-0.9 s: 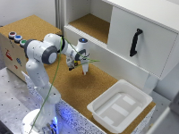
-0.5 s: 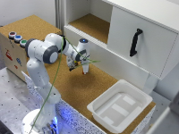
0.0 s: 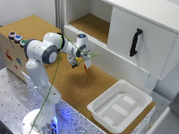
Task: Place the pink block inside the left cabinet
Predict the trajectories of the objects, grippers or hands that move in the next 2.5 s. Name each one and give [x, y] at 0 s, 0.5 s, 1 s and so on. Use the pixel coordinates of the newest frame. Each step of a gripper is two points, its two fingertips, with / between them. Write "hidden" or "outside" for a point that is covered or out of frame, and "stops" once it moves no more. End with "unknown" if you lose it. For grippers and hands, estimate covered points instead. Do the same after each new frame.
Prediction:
pink-red block: [86, 67] [88, 51] [90, 37] [92, 33] [95, 32] [96, 32]
gripper: [88, 65]/[87, 62] [89, 49]/[87, 47] [90, 34]/[88, 33] [94, 29]/[91, 28] [96, 27]/[91, 26] [94, 27]/[86, 25]

